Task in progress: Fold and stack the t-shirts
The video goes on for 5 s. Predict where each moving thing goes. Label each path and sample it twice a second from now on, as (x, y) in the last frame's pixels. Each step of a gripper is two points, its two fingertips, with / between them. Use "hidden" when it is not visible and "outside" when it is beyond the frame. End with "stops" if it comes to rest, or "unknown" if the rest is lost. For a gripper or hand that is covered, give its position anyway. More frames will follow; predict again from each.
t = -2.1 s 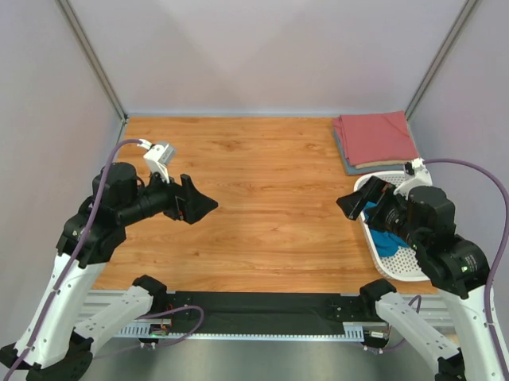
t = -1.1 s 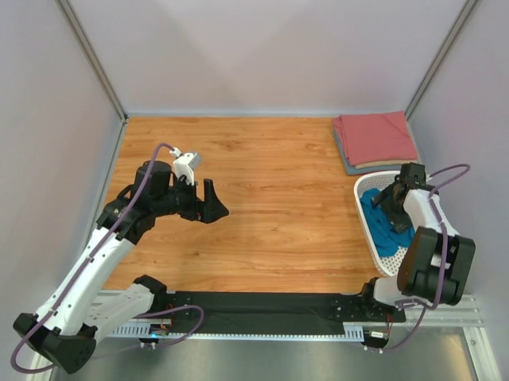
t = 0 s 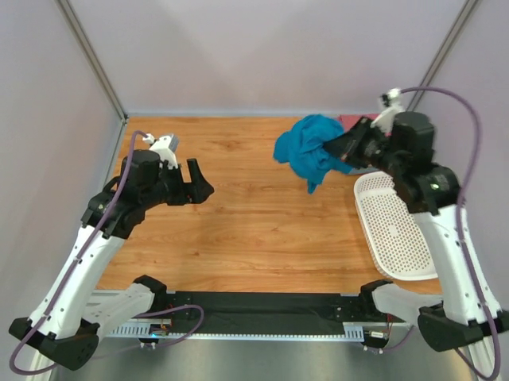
blue t-shirt: (313, 149) (272, 217) (274, 216) (276, 214) (268, 189) (260, 207) (256, 208) (255, 207) (254, 206) (252, 207) (253, 219)
robot's left gripper: (188, 189)/(212, 188) (205, 220)/(226, 217) (233, 220)/(251, 216) (249, 212)/(249, 212) (233, 184)/(233, 184) (214, 216)/(214, 216) (198, 215)/(198, 215) (201, 219)/(201, 219) (194, 207)/(194, 207) (190, 214)/(190, 214) (188, 207)/(204, 201)
robot's right gripper: (322, 146)/(324, 146) (303, 205)/(319, 208) (304, 201)/(319, 204) (313, 183)/(313, 183) (322, 186)/(322, 186) (305, 207)/(306, 207) (313, 224)/(322, 227) (309, 246)/(317, 249) (327, 224)/(327, 224) (337, 225)/(337, 225) (323, 211)/(335, 214)

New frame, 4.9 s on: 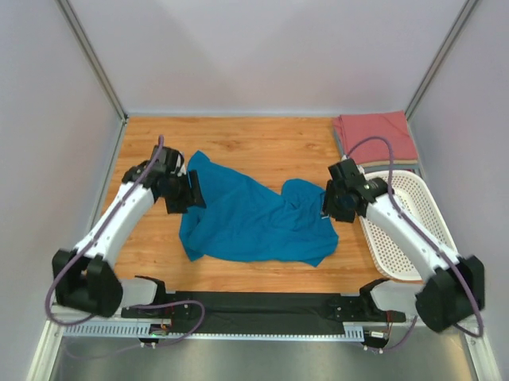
blue t-shirt: (253, 219) (253, 219) (252, 218) (252, 217) (251, 216) (251, 216) (251, 216) (247, 216) (243, 215) (243, 215) (246, 211)
robot's left gripper: (188, 211)/(205, 206) (183, 174)/(198, 170) (194, 174)/(194, 174) (178, 163)/(178, 163) (171, 214)/(182, 210) (168, 199)/(179, 194) (173, 204)/(181, 200) (177, 197)/(177, 197) (170, 191)/(170, 191) (171, 196)/(175, 194) (174, 195)/(174, 195)
robot's right gripper: (323, 215)/(336, 218) (309, 183)/(323, 187) (312, 187)/(313, 187) (330, 161)/(330, 161) (335, 231)/(344, 234) (313, 185)/(321, 186) (318, 190)/(318, 190) (327, 174)/(327, 174) (329, 175)/(337, 175) (312, 178)/(326, 180) (312, 185)/(313, 185)

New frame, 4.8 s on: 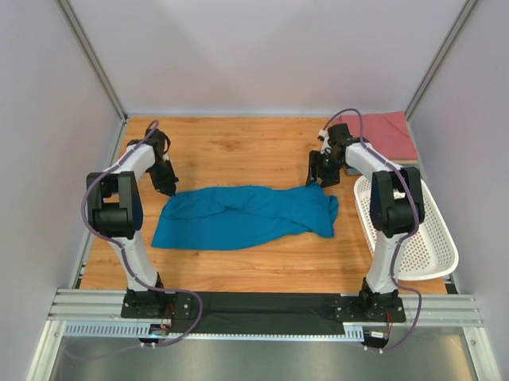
blue t-shirt: (243, 215) (254, 203) (253, 211) (252, 214) (252, 214) (253, 214) (256, 212) (259, 209) stops
robot's left gripper: (174, 195)/(174, 195) (170, 191)/(170, 191) (169, 209)/(171, 208) (163, 198)/(168, 196) (161, 196)/(166, 194) (161, 196)/(166, 194) (158, 200)/(164, 197) (158, 197)/(167, 193) (176, 209)/(183, 206) (181, 204)/(187, 202) (184, 205)/(189, 204)
robot's right gripper: (308, 185)/(320, 186) (322, 163)/(322, 163) (328, 212)/(329, 212) (325, 207)/(333, 209) (327, 225)/(338, 229) (327, 220)/(336, 224) (333, 212)/(333, 212) (345, 149)/(345, 149) (342, 157)/(342, 157) (339, 158)/(339, 158) (337, 159)/(337, 159)

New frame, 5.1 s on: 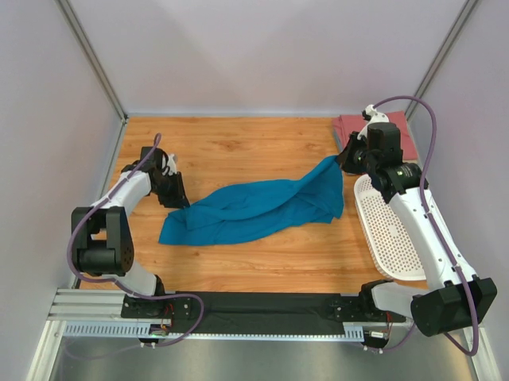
blue t-shirt: (262, 207) (262, 207) (261, 207) (261, 206) (255, 167) (280, 206) (251, 198) (265, 195) (265, 230) (238, 212) (236, 176)
robot's left gripper: (184, 206)/(189, 205) (189, 209)/(192, 208) (187, 210)/(192, 209) (184, 201)/(184, 201) (122, 132)/(122, 132) (91, 138)/(91, 138) (103, 123)/(103, 123) (51, 164)/(51, 164) (76, 127)/(76, 127) (147, 138)/(147, 138) (142, 125)/(142, 125)
robot's right gripper: (338, 159)/(338, 159) (338, 159)/(338, 159) (338, 159)/(338, 159) (340, 159)/(340, 159) (380, 121)/(380, 121) (437, 145)/(437, 145) (380, 104)/(380, 104) (436, 179)/(436, 179) (413, 120)/(413, 120) (307, 110)/(307, 110) (295, 100)/(295, 100)

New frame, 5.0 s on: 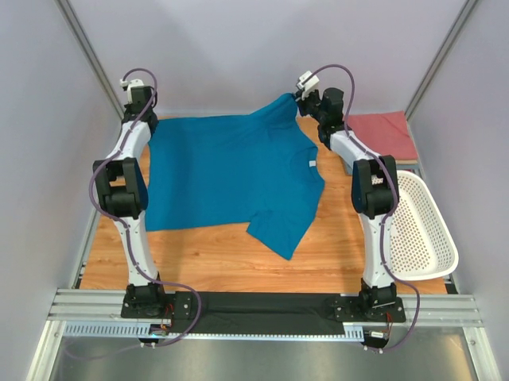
blue t-shirt: (235, 172) (235, 176) (237, 182) (238, 189) stops
robot's left gripper: (142, 122)/(142, 122) (142, 135)/(142, 135) (145, 146)/(145, 146) (148, 165)/(148, 165) (147, 173)/(147, 173) (147, 174)/(147, 174) (149, 172)/(156, 170) (159, 162)/(166, 160) (155, 161)/(162, 159) (155, 162)/(162, 159) (161, 159)/(169, 156)
robot's right gripper: (295, 95)/(295, 95) (298, 110)/(298, 110) (305, 118)/(305, 118) (304, 144)/(304, 144) (306, 158)/(306, 158) (305, 162)/(305, 162) (304, 157)/(308, 156) (307, 144)/(313, 145) (308, 148)/(309, 149) (316, 157)/(317, 158) (300, 150)/(306, 150)

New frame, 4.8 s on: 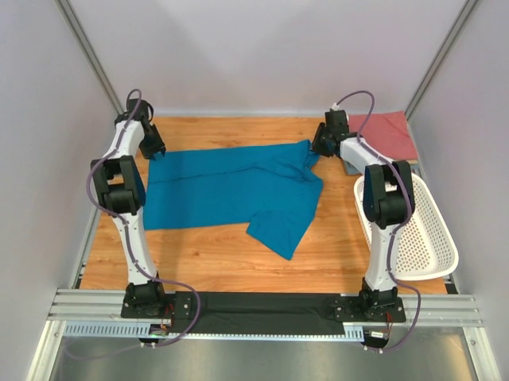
robot's left gripper: (156, 158)/(163, 155) (177, 172)/(183, 169) (172, 200)/(177, 198) (159, 209)/(164, 207) (163, 192)/(170, 190) (181, 193)/(187, 191) (181, 192)/(188, 189) (188, 192)/(195, 189) (212, 190)/(218, 188) (210, 190)/(216, 188) (219, 194)/(225, 192)
robot's right gripper: (311, 149)/(316, 151) (299, 166)/(304, 165) (313, 194)/(317, 195) (319, 213)/(323, 214) (303, 193)/(311, 193) (285, 180)/(294, 176) (283, 191)/(291, 188) (283, 202)/(291, 198) (279, 181)/(289, 178) (271, 186)/(280, 183) (274, 195)/(282, 192)

